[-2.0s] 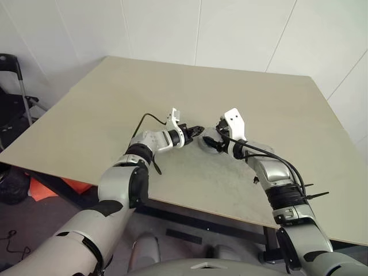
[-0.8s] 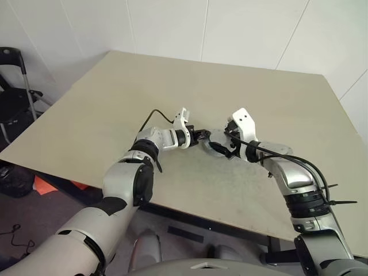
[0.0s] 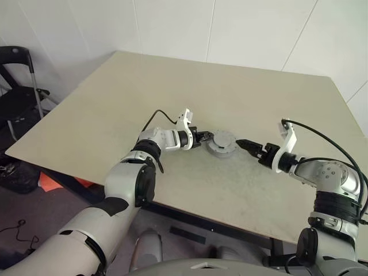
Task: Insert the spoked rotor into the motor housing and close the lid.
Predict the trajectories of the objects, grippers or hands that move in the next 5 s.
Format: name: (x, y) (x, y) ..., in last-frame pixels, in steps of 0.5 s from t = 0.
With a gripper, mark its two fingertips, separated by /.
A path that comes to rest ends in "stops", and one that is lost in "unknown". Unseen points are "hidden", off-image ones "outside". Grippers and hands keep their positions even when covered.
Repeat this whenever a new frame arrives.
round gray motor housing: (221, 144) (219, 143) (217, 137) (218, 132) (215, 126) (208, 116) (200, 107) (197, 103) (198, 104) (197, 104) (193, 105)
left gripper: (214, 135)/(212, 137) (212, 134)/(210, 136) (211, 133)/(210, 136) (212, 133)/(210, 135) (206, 124)/(205, 130) (199, 112)/(200, 124) (191, 100)/(196, 118) (196, 90)/(201, 115) (198, 87)/(200, 112) (198, 92)/(198, 111) (194, 94)/(195, 112)
right gripper: (236, 141)/(240, 145) (219, 142)/(226, 154) (211, 134)/(218, 147) (212, 129)/(218, 141) (211, 123)/(216, 135) (204, 113)/(209, 127) (198, 103)/(202, 118) (195, 100)/(199, 116) (195, 102)/(200, 116) (193, 100)/(198, 115) (187, 97)/(194, 116)

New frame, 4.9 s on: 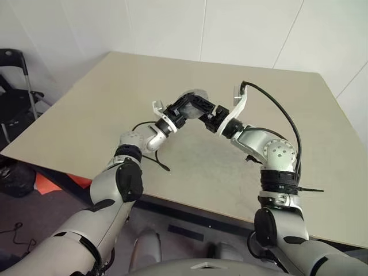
round gray motor housing: (193, 104) (193, 109) (193, 109) (193, 109) (194, 108) (200, 109) (209, 120) (210, 90) (201, 99) (197, 102) (197, 102)
left gripper: (194, 93)/(195, 111) (193, 99)/(194, 115) (192, 98)/(194, 115) (193, 97)/(194, 115) (193, 96)/(195, 114) (191, 97)/(191, 117) (184, 87)/(185, 105) (180, 85)/(186, 103) (187, 85)/(192, 108) (191, 90)/(193, 108) (191, 90)/(193, 108)
right gripper: (187, 96)/(194, 115) (186, 103)/(193, 118) (186, 102)/(193, 118) (187, 104)/(194, 118) (189, 105)/(195, 118) (194, 109)/(201, 120) (204, 118)/(209, 128) (209, 85)/(209, 103) (199, 95)/(202, 111) (195, 98)/(198, 113) (195, 95)/(199, 114)

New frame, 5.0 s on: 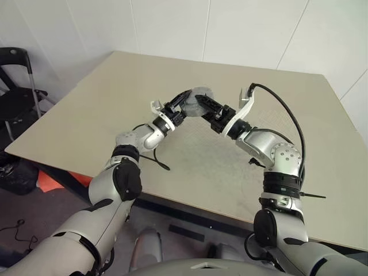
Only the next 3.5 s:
round gray motor housing: (197, 102) (191, 102) (141, 111) (138, 120) (135, 121) stops
left gripper: (191, 90)/(193, 108) (185, 91)/(187, 108) (134, 102)/(136, 116) (133, 112)/(133, 123) (109, 105)/(112, 119) (134, 113)/(133, 120) (170, 130)/(165, 128) (200, 143)/(191, 133)
right gripper: (195, 95)/(199, 114) (197, 98)/(205, 112) (199, 102)/(208, 115) (198, 101)/(207, 114) (198, 103)/(207, 116) (205, 117)/(216, 122) (217, 133)/(230, 128) (228, 141)/(243, 129)

